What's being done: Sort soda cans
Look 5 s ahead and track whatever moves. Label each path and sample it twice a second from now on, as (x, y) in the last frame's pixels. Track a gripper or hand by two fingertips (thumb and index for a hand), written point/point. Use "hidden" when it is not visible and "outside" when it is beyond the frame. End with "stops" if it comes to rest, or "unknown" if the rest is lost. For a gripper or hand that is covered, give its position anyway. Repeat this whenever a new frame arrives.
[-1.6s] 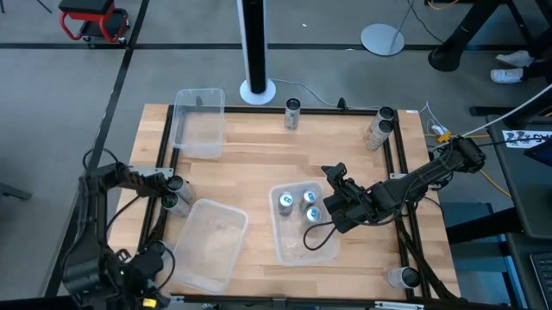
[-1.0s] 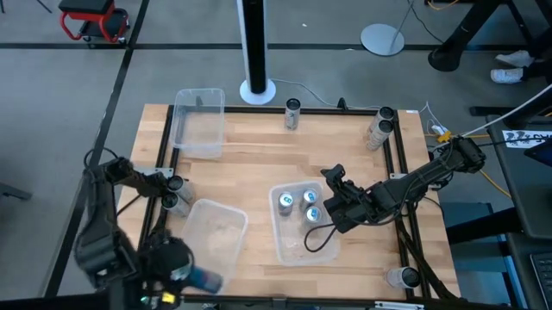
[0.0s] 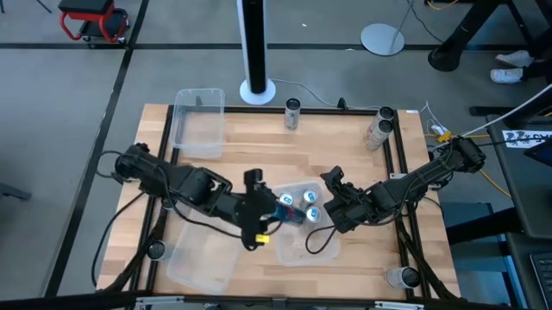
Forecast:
blue soda can: (308, 201) (308, 201) (308, 201) (308, 201) (308, 201) (308, 201) (308, 201) (308, 201) (308, 200) (307, 198) (304, 188)
blue soda can: (310, 218) (310, 218) (310, 218) (310, 218) (310, 218) (310, 218) (310, 218) (310, 218) (310, 218) (310, 215) (310, 205)
clear plastic bin: (304, 224) (304, 224) (304, 224) (304, 224) (304, 224) (304, 224) (304, 224) (304, 224) (304, 224) (304, 221) (304, 210)
robot's left gripper: (278, 199)/(278, 217) (289, 204)/(287, 221) (290, 207)/(287, 222) (291, 206)/(288, 221) (291, 204)/(288, 221) (282, 201)/(279, 221) (255, 226)/(252, 246) (230, 239)/(230, 259) stops
robot's right gripper: (328, 188)/(321, 176) (329, 190)/(321, 178) (329, 190)/(321, 178) (329, 190)/(321, 178) (329, 190)/(321, 178) (328, 190)/(320, 178) (326, 225)/(317, 212) (320, 269)/(310, 257) (307, 268)/(298, 257) (305, 260)/(299, 249) (303, 246)/(300, 240)

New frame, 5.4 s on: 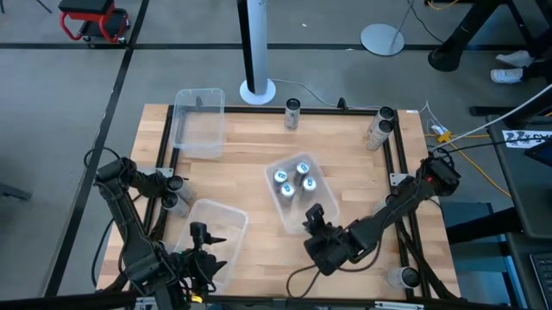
blue soda can: (286, 195) (298, 183) (312, 172) (318, 156) (319, 137) (318, 127) stops
blue soda can: (280, 182) (291, 170) (304, 160) (310, 144) (312, 126) (312, 117) stops
blue soda can: (301, 173) (312, 163) (325, 153) (331, 139) (333, 121) (333, 112) stops
blue soda can: (308, 189) (318, 178) (331, 169) (337, 152) (337, 134) (337, 125) stops
clear plastic bin: (302, 195) (314, 183) (327, 173) (333, 155) (334, 136) (332, 128) stops
clear plastic bin: (208, 246) (208, 246) (208, 246) (208, 246) (208, 246) (208, 246) (208, 246) (208, 246) (208, 246) (215, 235) (233, 208)
robot's left gripper: (227, 239)/(228, 260) (227, 240)/(228, 260) (227, 240)/(228, 260) (227, 240)/(228, 260) (227, 240)/(228, 260) (228, 238)/(229, 259) (229, 237)/(230, 258) (229, 236)/(229, 256) (209, 277)/(203, 299) (203, 269)/(201, 289) (217, 261)/(216, 268)
robot's right gripper: (305, 225)/(304, 222) (314, 214)/(313, 212) (334, 201)/(333, 198) (339, 180)/(339, 178) (341, 160)/(341, 157) (338, 150)/(337, 147) (341, 153)/(337, 142) (347, 150)/(344, 138) (344, 165)/(341, 152) (339, 185)/(335, 173) (333, 202)/(330, 191)

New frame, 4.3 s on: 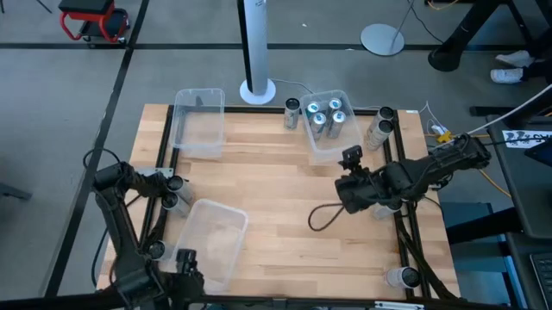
clear plastic bin: (208, 246) (226, 219) (244, 192) (261, 164) (258, 147) (255, 130) (254, 123) stops
robot's left gripper: (203, 275)/(198, 297) (208, 268)/(205, 281) (238, 243)/(238, 244) (261, 195)/(261, 195) (264, 162)/(264, 163) (260, 148)/(260, 150) (257, 142)/(257, 152) (251, 140)/(250, 152) (244, 144)/(244, 156) (239, 148)/(240, 159) (237, 146)/(239, 157)
robot's right gripper: (342, 175)/(339, 163) (334, 199)/(331, 188) (331, 202)/(329, 192) (331, 198)/(328, 190) (331, 196)/(328, 188) (330, 192)/(327, 184) (330, 190)/(326, 182) (323, 168)/(320, 160) (302, 121)/(298, 104) (288, 105)/(282, 86) (288, 107)/(284, 88)

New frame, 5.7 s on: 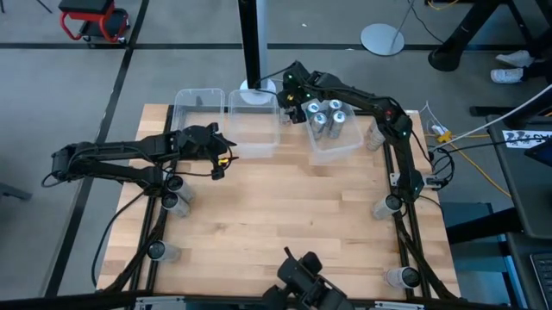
silver soda can: (285, 109) (285, 109) (285, 109) hidden hidden (268, 91) (265, 101) (264, 104) (263, 108) stops
human hand: (293, 277)/(314, 275) (293, 277)/(314, 274) (294, 277)/(315, 274) (296, 279)/(317, 277) (292, 284)/(312, 282) (275, 292)/(295, 290) (266, 285)/(287, 283) (265, 283)/(287, 279) (263, 282)/(287, 275) (271, 289)/(296, 282) (285, 300)/(311, 296)
robot's right gripper: (286, 113)/(282, 95) (287, 111)/(284, 97) (287, 108)/(283, 94) (288, 90)/(284, 76) (282, 80)/(279, 65) (269, 95)/(263, 80) (265, 109)/(259, 96) (264, 114)/(258, 101) (267, 111)/(259, 94) (266, 110)/(258, 93) (270, 107)/(261, 89)

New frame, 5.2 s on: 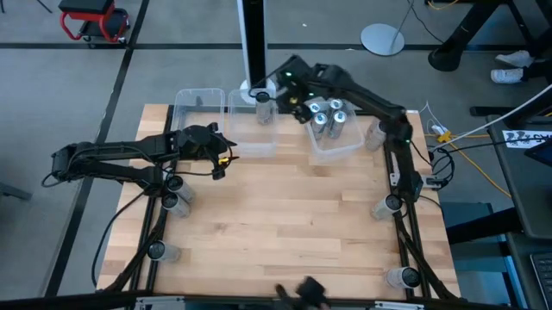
robot's right gripper: (287, 110)/(278, 91) (334, 112)/(327, 91) (346, 139)/(339, 118) (340, 184)/(334, 160) (358, 232)/(355, 207) (375, 257)/(375, 231) (389, 280)/(385, 254) (389, 294)/(385, 267) (377, 300)/(373, 273) (362, 289)/(359, 262) (386, 297)/(382, 269)

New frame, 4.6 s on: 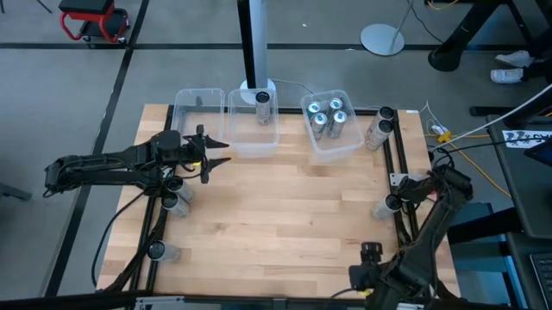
silver soda can: hidden hidden hidden hidden hidden hidden hidden hidden hidden (310, 203) (279, 157)
robot's right gripper: (366, 294)/(362, 267) (385, 298)/(381, 270) (372, 302)/(368, 274) (356, 289)/(354, 262) (387, 296)/(384, 269) (408, 292)/(404, 265) (411, 290)/(406, 264) (408, 286)/(404, 268) (372, 268)/(368, 251) (324, 208)/(316, 196) (293, 158)/(283, 149)

